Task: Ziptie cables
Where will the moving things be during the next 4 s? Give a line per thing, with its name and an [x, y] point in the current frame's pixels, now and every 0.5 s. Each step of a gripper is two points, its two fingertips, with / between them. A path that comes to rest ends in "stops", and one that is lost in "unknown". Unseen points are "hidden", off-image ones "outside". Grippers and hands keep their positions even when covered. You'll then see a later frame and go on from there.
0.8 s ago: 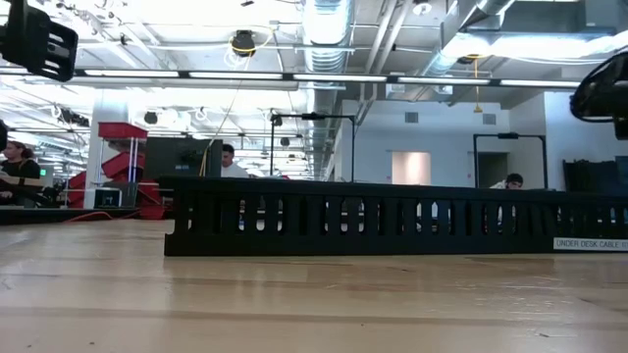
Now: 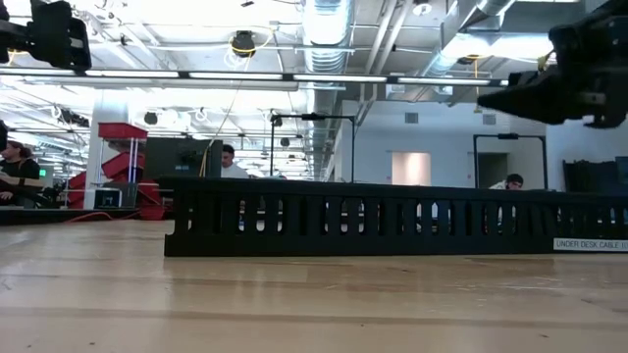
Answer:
right gripper: [478, 100]/[481, 103] [484, 96]/[487, 99] [491, 92]/[493, 95] [498, 87]/[499, 91] stops

